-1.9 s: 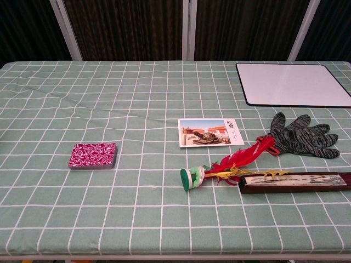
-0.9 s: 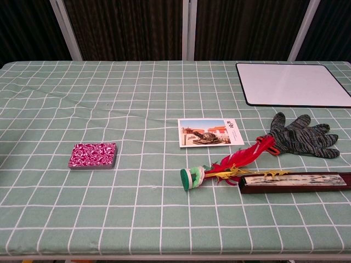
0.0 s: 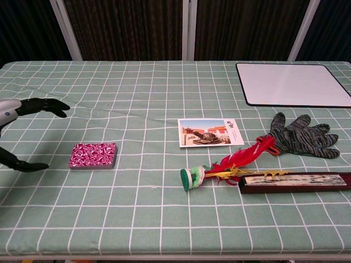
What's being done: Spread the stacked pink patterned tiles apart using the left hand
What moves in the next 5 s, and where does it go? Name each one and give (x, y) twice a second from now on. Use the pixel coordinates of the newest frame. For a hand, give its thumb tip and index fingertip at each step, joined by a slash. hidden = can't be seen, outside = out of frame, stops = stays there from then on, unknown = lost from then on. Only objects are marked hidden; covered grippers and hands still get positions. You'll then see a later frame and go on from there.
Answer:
pink patterned card stack: (93, 155) (93, 155) (93, 155) (93, 155) (93, 153) (93, 152) (93, 151) (75, 137) (49, 130) (58, 140) (58, 140)
left robot hand: (48, 166)/(66, 116) (76, 169)/(90, 128) (89, 175)/(101, 136) (93, 173)/(101, 141) (92, 167)/(99, 142) (92, 165)/(98, 142) (93, 163)/(97, 141) (73, 150)/(78, 126) (49, 142)/(52, 121) (53, 145)/(61, 118) (71, 150)/(79, 120)

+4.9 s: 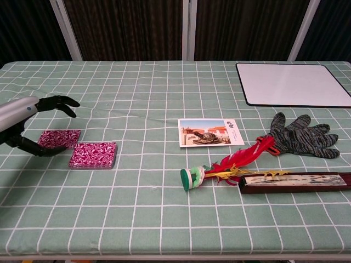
pink patterned card stack: (93, 156) (93, 156) (93, 156) (93, 156) (94, 156) (94, 156) (94, 156) (93, 154) (92, 145) (97, 134) (115, 124)
left robot hand: (66, 147)/(75, 117) (87, 162)/(97, 131) (91, 169)/(100, 139) (91, 170)/(99, 142) (93, 168)/(98, 144) (94, 168)/(99, 144) (94, 168)/(98, 145) (94, 166)/(98, 143) (94, 158)/(97, 134) (98, 146)/(101, 123) (117, 134)/(119, 114)

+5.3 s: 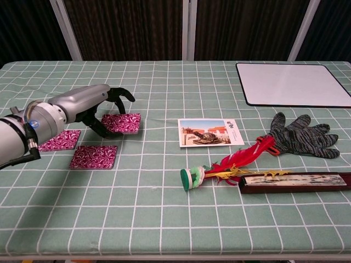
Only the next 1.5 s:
left robot hand: (122, 134)/(123, 115) (109, 128)/(115, 100) (60, 122)/(67, 88) (9, 125)/(16, 85)

